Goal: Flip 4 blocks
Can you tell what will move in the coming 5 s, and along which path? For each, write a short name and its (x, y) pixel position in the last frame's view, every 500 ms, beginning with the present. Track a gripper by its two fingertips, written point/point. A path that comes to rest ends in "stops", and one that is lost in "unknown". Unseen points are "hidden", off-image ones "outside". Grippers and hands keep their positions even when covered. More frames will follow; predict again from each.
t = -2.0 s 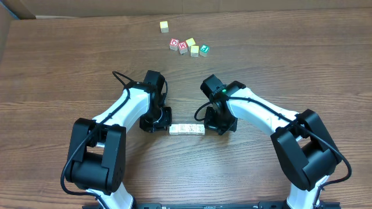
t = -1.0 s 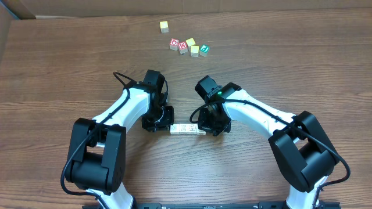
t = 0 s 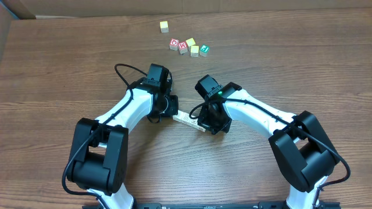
white wooden block: (178, 116) (179, 112) (179, 110) (178, 109) hidden hidden hidden hidden hidden (178, 107) (178, 107)
white wooden block: (194, 122) (194, 121) hidden hidden hidden hidden hidden hidden hidden (181, 124) (181, 124)
white wooden block: (202, 127) (202, 125) hidden hidden hidden hidden hidden (184, 134) (184, 134) hidden hidden
robot's left gripper: (173, 112)/(173, 112) (174, 106)/(174, 106) (172, 107)/(172, 107) (173, 103)/(173, 103) (175, 100)/(175, 100) (176, 101)/(176, 101) (170, 99)/(170, 99) (157, 84)/(158, 84) (139, 85)/(139, 85) (139, 88)/(139, 88) (139, 89)/(139, 89)
robot's right gripper: (208, 129)/(208, 129) (206, 127)/(206, 127) (203, 130)/(203, 130) (195, 135)/(195, 135) (180, 138)/(181, 139) (183, 141)/(183, 141) (184, 141)/(184, 141) (183, 131)/(183, 131) (168, 133)/(168, 133) (168, 136)/(168, 136) (171, 135)/(171, 135)

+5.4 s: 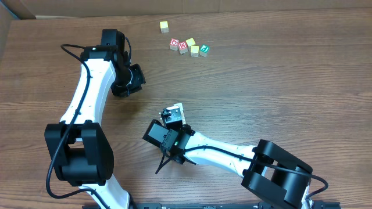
robot's left gripper: (139, 89)/(139, 89) (139, 89)/(139, 89) (139, 89)/(139, 89) (139, 89)/(139, 89) (139, 93)/(139, 93) (121, 87)/(146, 76) stops
robot's right gripper: (176, 133)/(176, 133) (177, 131)/(177, 131) (177, 131)/(177, 131) (178, 131)/(178, 131) (186, 110)/(187, 110) (237, 83)/(270, 91) (245, 80)/(277, 90) (250, 78)/(282, 89) (337, 84)/(363, 103) (346, 113)/outside (313, 114)/(347, 110)

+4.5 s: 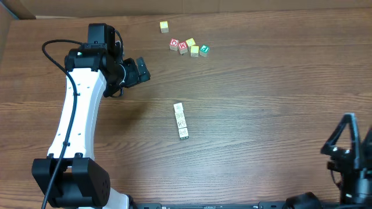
robot's left gripper: (120, 87)/(147, 76) (120, 87)/(147, 76) (120, 87)/(147, 76) (120, 87)/(147, 76) (120, 87)/(147, 76) (120, 88)/(147, 76) (120, 87)/(146, 75) (87, 93)/(122, 80) (85, 144)/(120, 131) (94, 114)/(125, 108) (102, 113)/(132, 115)
robot's right gripper: (346, 113)/outside (313, 114)/(347, 110) (286, 111)/(316, 110) (276, 116)/(306, 117) stops

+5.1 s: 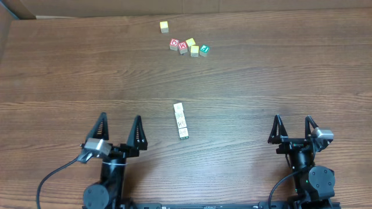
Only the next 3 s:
robot's left gripper: (106, 113)/(135, 115) (117, 123)/(145, 123) stops

